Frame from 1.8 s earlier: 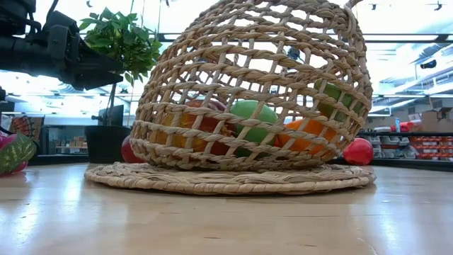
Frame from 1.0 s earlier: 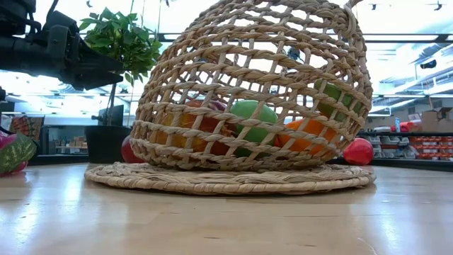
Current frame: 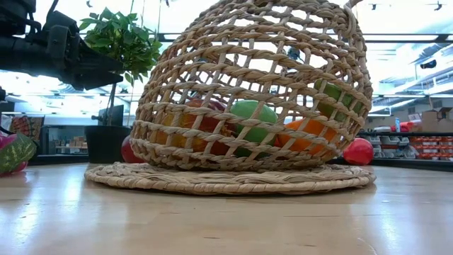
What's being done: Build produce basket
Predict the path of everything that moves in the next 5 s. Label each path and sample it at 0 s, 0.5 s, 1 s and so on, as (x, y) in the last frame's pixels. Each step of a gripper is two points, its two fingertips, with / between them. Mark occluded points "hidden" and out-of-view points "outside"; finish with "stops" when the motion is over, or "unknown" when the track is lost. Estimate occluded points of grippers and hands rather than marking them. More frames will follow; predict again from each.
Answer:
dark purple fruit: (263, 0) (265, 1) (265, 1) (265, 1) (265, 2) (265, 2) (265, 2) (265, 3) (265, 4) (264, 9) (251, 53)
robot's right gripper: outside outside/(264, 17) outside/(258, 29) outside/(254, 11) outside/(253, 1) outside outside outside/(249, 15) outside/(245, 14) outside/(255, 21) (247, 30)/(248, 52)

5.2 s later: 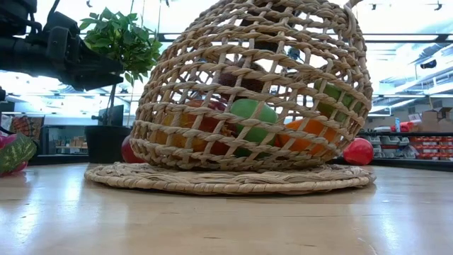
dark purple fruit: (242, 81) (228, 98) stops
robot's right gripper: (243, 33)/(244, 61) (247, 9)/(251, 35) (300, 22)/(305, 42) (320, 61)/(334, 72) (325, 94)/(347, 99) (318, 109)/(337, 112) (320, 125)/(339, 125) (324, 129)/(345, 129) (343, 144)/(355, 136) (348, 147)/(362, 141) (336, 144)/(354, 143)

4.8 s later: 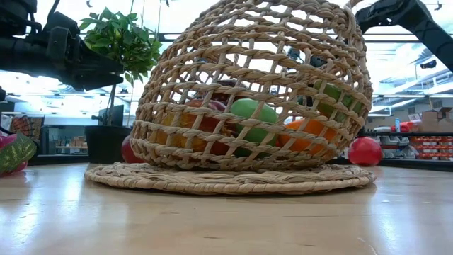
red pomegranate: (365, 152) (360, 152) (360, 152) (360, 152) (358, 152) (356, 152) (354, 152) (342, 145) (332, 126) (317, 78) (305, 29)
robot's right gripper: (348, 146)/(364, 141) (322, 135)/(338, 137) (282, 99)/(297, 107) (301, 95)/(318, 102) (326, 124)/(348, 124) (340, 135)/(367, 135) (340, 145)/(370, 152) (329, 140)/(354, 148) (322, 128)/(346, 136) (312, 93)/(330, 112) (309, 2)/(306, 36)

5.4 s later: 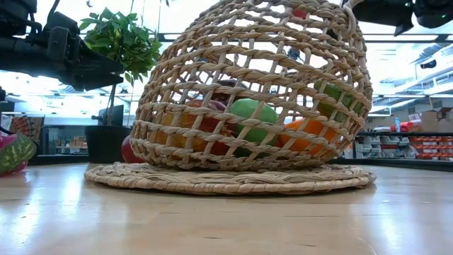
robot's right gripper: outside/(302, 17) outside/(292, 12) outside outside outside outside outside/(315, 30) outside/(313, 31) outside/(308, 22) outside outside

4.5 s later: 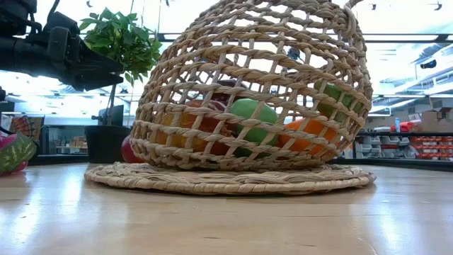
dark purple fruit: (228, 98) (228, 98) (228, 98) (228, 98) (221, 104) (217, 109) (217, 110) (219, 112) (221, 113) stops
red pomegranate: hidden hidden hidden (260, 8) (259, 43) (257, 69) (256, 54) (259, 44) (266, 69) (272, 94) (275, 103)
robot's right gripper: outside outside outside outside/(271, 7) (245, 43)/(274, 78) (244, 42)/(270, 84) (245, 33)/(269, 78) (267, 16)/(289, 54) (309, 29)/(284, 40) (270, 4)/(276, 31) outside

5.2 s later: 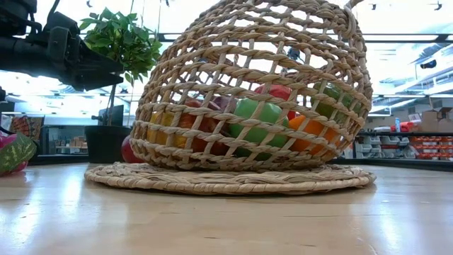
robot's left gripper: (123, 81)/(123, 69) (123, 81)/(123, 69) (123, 81)/(123, 69) (123, 81)/(123, 69) (123, 81)/(123, 69) (123, 81)/(123, 69) (123, 81)/(123, 69) (123, 81)/(123, 69) (122, 89)/(125, 55) (121, 92)/(125, 52) (120, 73)/(114, 25)
robot's right gripper: outside outside outside outside outside outside/(386, 20) outside/(388, 46) outside/(388, 48) (428, 15)/(378, 45) stops

